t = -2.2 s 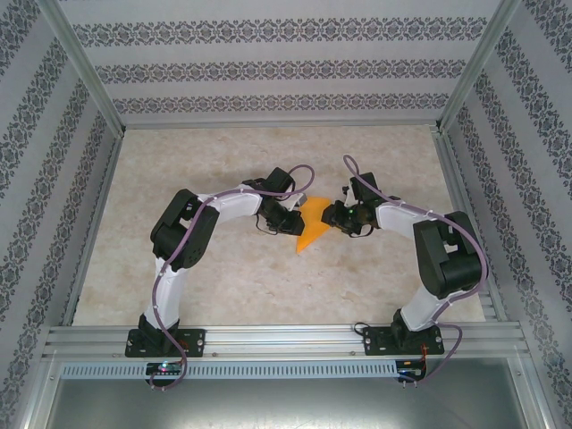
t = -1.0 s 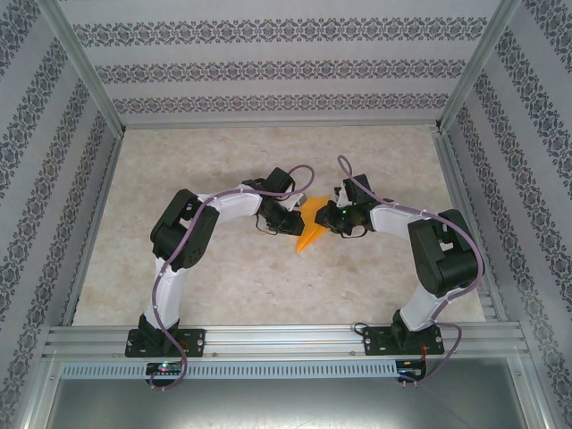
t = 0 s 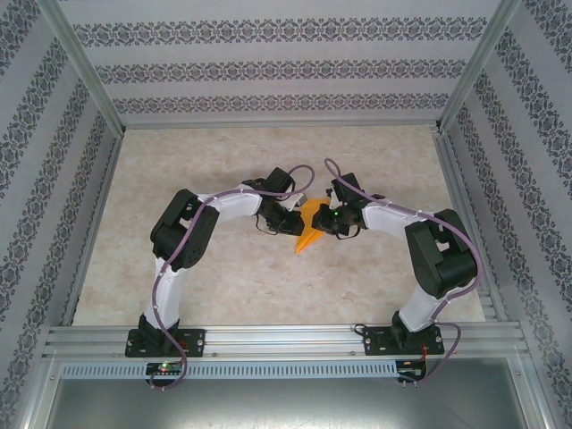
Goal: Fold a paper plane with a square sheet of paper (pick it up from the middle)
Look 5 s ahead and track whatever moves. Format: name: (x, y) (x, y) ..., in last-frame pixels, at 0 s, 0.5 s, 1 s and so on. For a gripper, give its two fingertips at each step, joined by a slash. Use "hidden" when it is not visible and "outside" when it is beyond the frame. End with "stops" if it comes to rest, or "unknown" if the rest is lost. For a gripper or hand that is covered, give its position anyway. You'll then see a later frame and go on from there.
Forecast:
robot's right gripper: (314, 226)/(316, 227) (311, 229)/(313, 230) (314, 236)/(316, 236) (310, 232)/(313, 233) (310, 225)/(315, 226) (312, 223)/(316, 224) (312, 226)/(314, 227) (312, 224)/(312, 224) (308, 221)/(308, 221) stops

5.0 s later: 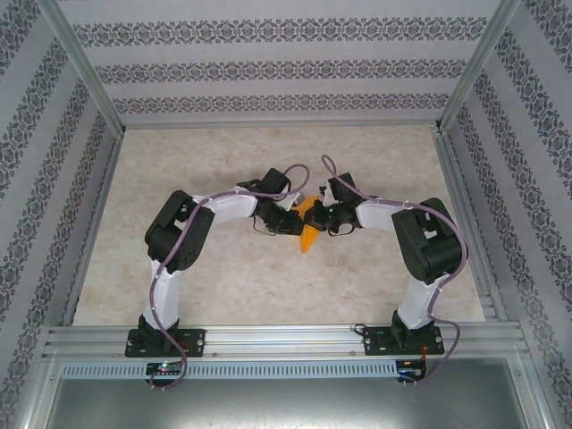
robot's right gripper: (304, 222)/(304, 222) (304, 223)/(304, 223) (303, 222)/(303, 223) (301, 222)/(301, 222) (300, 222)/(301, 222) (304, 213)/(309, 217) (314, 215)/(318, 217) (317, 222)/(320, 224) (318, 226)/(321, 227) stops

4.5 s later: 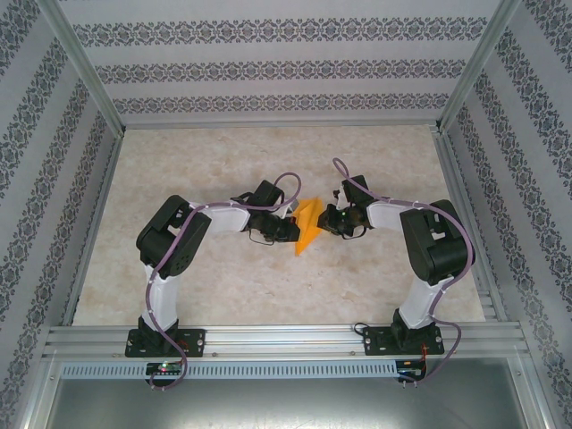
robot's left gripper: (299, 239)/(299, 239) (297, 240)/(297, 240) (297, 240)/(297, 240) (297, 240)/(297, 240) (296, 240)/(297, 240) (296, 240)/(297, 240) (295, 240)/(297, 240) (293, 239)/(299, 239) (288, 231)/(298, 231) stops
robot's right gripper: (319, 227)/(320, 227) (318, 227)/(320, 228) (318, 228)/(322, 230) (308, 219)/(311, 221) (304, 218)/(305, 219) stops

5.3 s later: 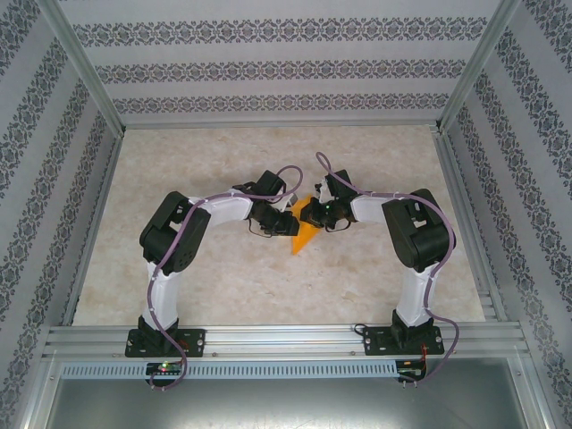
robot's left gripper: (292, 234)/(297, 235) (292, 235)/(296, 235) (292, 235)/(295, 236) (292, 235)/(296, 236) (292, 235)/(298, 236) (293, 224)/(301, 226) (300, 225)/(303, 225) (302, 227)/(304, 227) (299, 235)/(301, 235) stops

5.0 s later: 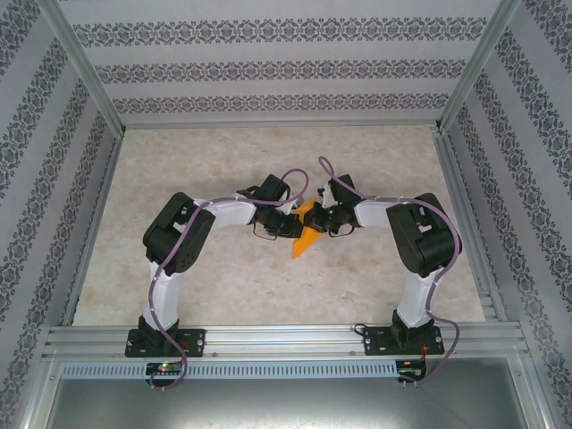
robot's right gripper: (303, 225)/(304, 225) (303, 225)/(305, 226) (304, 224)/(305, 224) (303, 228)/(303, 229) (305, 227)/(306, 227) (314, 213)/(315, 214) (319, 205)/(320, 206) (304, 215)/(304, 216) (307, 209)/(307, 209) (309, 206)/(309, 207) (320, 196)/(320, 197)

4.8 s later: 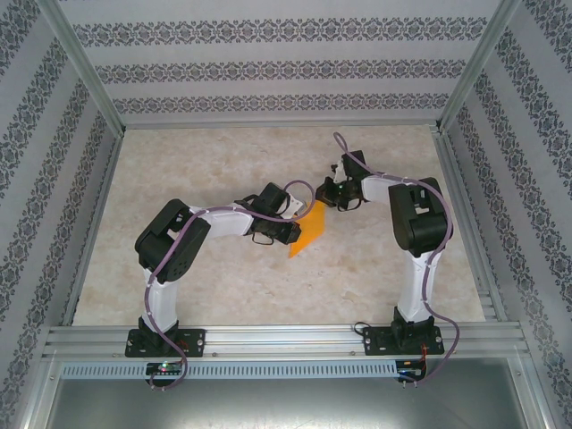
robot's left gripper: (297, 237)/(298, 238) (297, 237)/(298, 237) (297, 237)/(298, 237) (297, 240)/(298, 241) (296, 241)/(299, 242) (299, 246)/(303, 247) (298, 250)/(301, 251) (297, 251)/(300, 252) stops
robot's right gripper: (316, 199)/(316, 199) (324, 193)/(324, 193) (304, 213)/(304, 213) (305, 223)/(306, 223) (304, 222)/(304, 222) (304, 222)/(304, 222) (304, 222)/(304, 222) (304, 222)/(305, 222) (305, 222)/(306, 222) (309, 228)/(310, 229) (298, 235)/(299, 235)

